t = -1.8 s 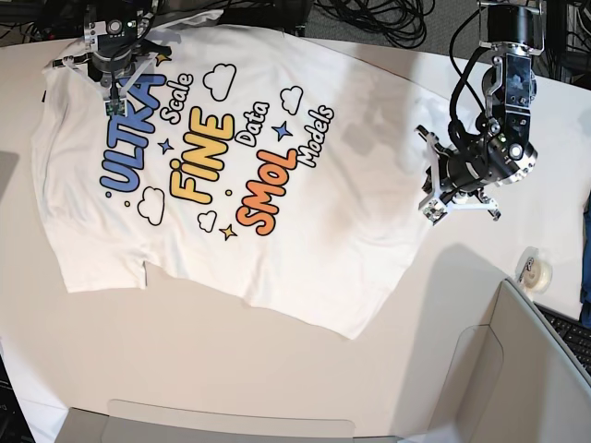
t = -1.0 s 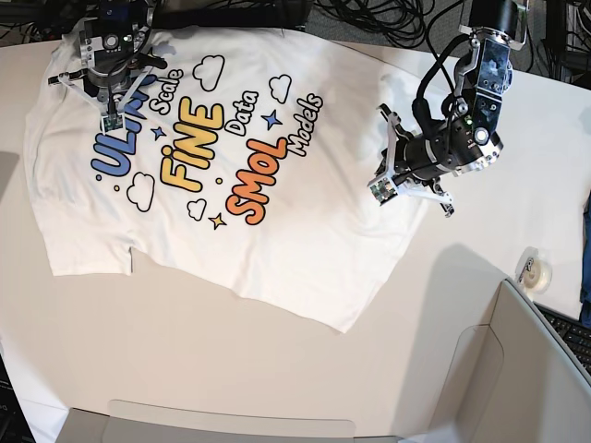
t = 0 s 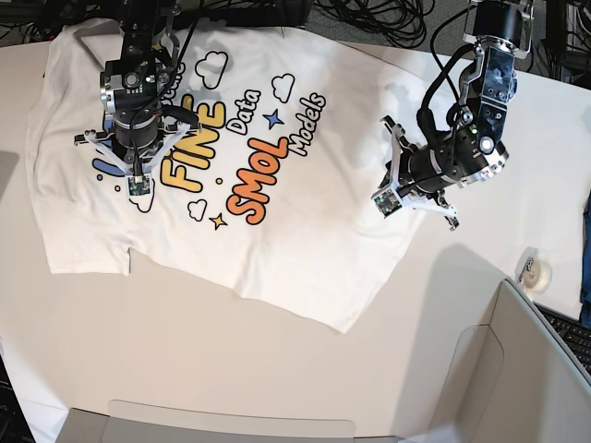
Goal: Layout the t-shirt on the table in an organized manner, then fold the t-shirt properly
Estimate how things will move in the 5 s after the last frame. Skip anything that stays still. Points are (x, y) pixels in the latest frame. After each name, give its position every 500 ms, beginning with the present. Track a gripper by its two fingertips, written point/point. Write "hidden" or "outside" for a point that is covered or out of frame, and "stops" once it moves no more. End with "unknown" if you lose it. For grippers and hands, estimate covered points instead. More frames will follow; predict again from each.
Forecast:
white printed t-shirt: (228, 160) (228, 160) (231, 165) (233, 170) (236, 182) (236, 189) (236, 189) (236, 189) (233, 194) (228, 197) (226, 193)
robot's left gripper: (381, 188)/(381, 188) (362, 223)/(361, 223) (316, 265)/(316, 265) (339, 263)/(339, 263) (370, 284)/(369, 284) (385, 302)/(385, 302) (385, 319)/(385, 319) (363, 304)/(363, 304) (367, 297)/(367, 297) (380, 310)/(380, 310) (383, 302)/(383, 302)
robot's right gripper: (144, 156)/(144, 156) (57, 162)/(56, 162) (53, 130)/(53, 130) (58, 173)/(58, 173) (92, 241)/(92, 240) (69, 246)/(68, 246) (37, 252)/(37, 252) (78, 172)/(78, 172) (47, 164)/(47, 164) (41, 177)/(41, 177) (33, 166)/(33, 165)

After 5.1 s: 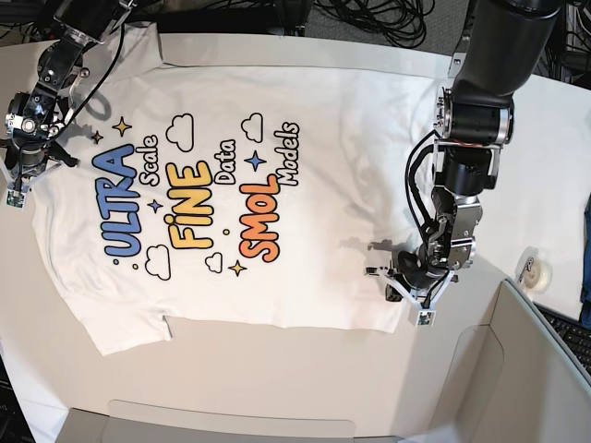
robot's left gripper: (383, 298)/(383, 298) (478, 310)/(464, 313) (528, 175)/(513, 173) (495, 129)/(482, 127) (472, 110)/(460, 108) (443, 105)/(433, 103) (443, 100)/(432, 97) (421, 89)/(418, 88) stops
robot's right gripper: (31, 167)/(31, 167) (25, 182)/(25, 182) (39, 130)/(37, 128) (57, 121)/(46, 110) (82, 82)/(71, 72) (55, 84)/(44, 74) (38, 85)/(26, 74) (40, 82)/(27, 72) (58, 65)/(44, 57) (61, 85)/(50, 76) (69, 86)/(60, 77)

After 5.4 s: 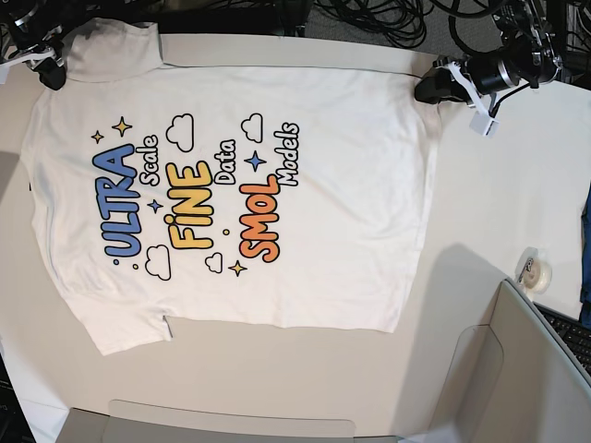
white printed t-shirt: (226, 192) (221, 184) (219, 185) (217, 187) (216, 227) (213, 232) stops
robot's left gripper: (420, 88)/(420, 88) (423, 95)/(422, 95) (426, 115)/(425, 115) (424, 134)/(424, 134) (437, 197)/(436, 197) (410, 202)/(409, 202) (412, 221)/(412, 221) (415, 212)/(406, 210) (417, 207)/(405, 204) (416, 199)/(404, 196) (415, 192)/(404, 189)
robot's right gripper: (69, 79)/(68, 78) (58, 70)/(56, 70) (51, 74)/(49, 74) (52, 108)/(49, 108) (39, 156)/(37, 155) (52, 158)/(51, 156) (49, 171)/(48, 169) (69, 168)/(64, 160) (66, 175)/(57, 160) (64, 141)/(55, 128) (60, 120)/(50, 106)

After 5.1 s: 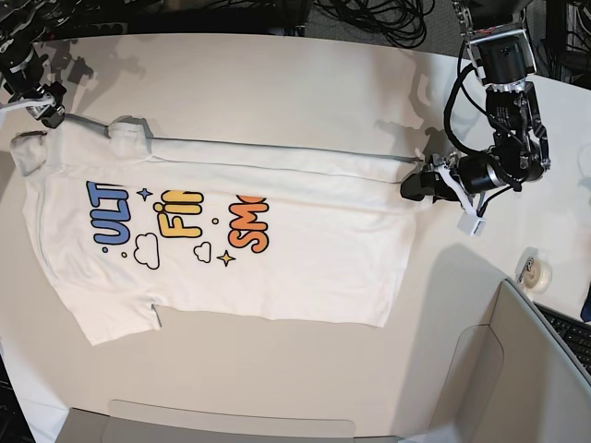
robot's left gripper: (415, 193)/(403, 189) (414, 190)/(403, 187) (414, 190)/(403, 187) (413, 190)/(402, 186) (413, 189)/(401, 186) (410, 187)/(399, 183) (403, 184)/(392, 180) (402, 180)/(391, 176) (401, 178)/(391, 174) stops
robot's right gripper: (63, 121)/(51, 109) (69, 123)/(60, 117) (84, 139)/(84, 139) (90, 197)/(90, 196) (109, 199)/(105, 195) (94, 204)/(80, 195) (111, 160)/(106, 149) (117, 162)/(113, 151) (127, 192)/(124, 181) (154, 247)/(151, 235) (170, 302)/(166, 289)

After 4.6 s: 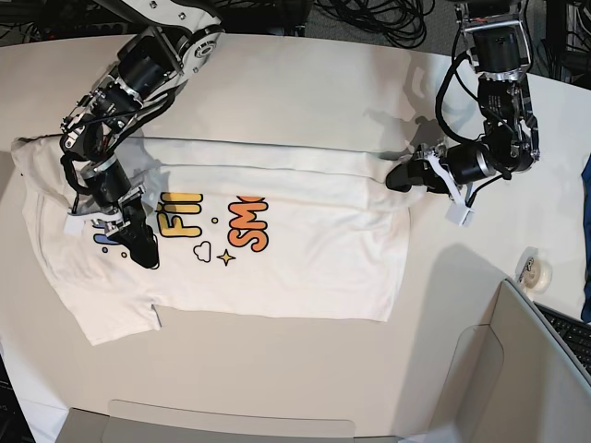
white printed t-shirt: (211, 232) (212, 231) (212, 231) (212, 231) (214, 231) (214, 231) (214, 231) (214, 231) (214, 231) (221, 226) (233, 216)
robot's left gripper: (401, 177)/(391, 173) (401, 174)/(390, 170) (400, 171)/(389, 167) (406, 175)/(395, 171) (429, 192)/(416, 183) (423, 160)/(423, 160) (399, 176)/(399, 176) (368, 166)/(368, 166) (363, 167)/(363, 167) (371, 154)/(371, 154) (397, 119)/(397, 119)
robot's right gripper: (156, 259)/(154, 246) (177, 303)/(173, 291) (133, 252)/(122, 245) (73, 172)/(57, 166) (71, 167)/(55, 161) (67, 167)/(51, 161) (61, 179)/(59, 178) (42, 160)/(41, 160) (50, 144)/(49, 144) (46, 136)/(45, 136) (30, 105)/(30, 104)

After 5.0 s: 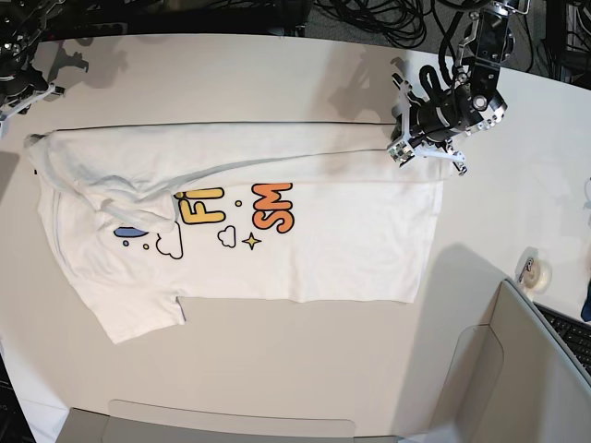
white printed t-shirt: (233, 216) (233, 216) (228, 209) (229, 185) (231, 161) (232, 143) (234, 140) stops
robot's left gripper: (397, 119)/(397, 119) (397, 118)/(397, 118) (396, 114)/(396, 114) (405, 89)/(405, 89) (407, 74)/(407, 74) (412, 59)/(412, 59) (416, 64)/(416, 64) (432, 82)/(429, 78) (466, 172)/(462, 168) (437, 220)/(419, 213) (443, 228)/(428, 228)
robot's right gripper: (30, 105)/(30, 104) (60, 157)/(59, 157) (68, 148)/(68, 147) (60, 108)/(59, 108) (60, 96)/(59, 96) (59, 82)/(58, 82) (46, 101)/(46, 101) (53, 129)/(52, 129) (49, 184)/(48, 184) (92, 218)/(76, 218) (88, 232)/(73, 231)

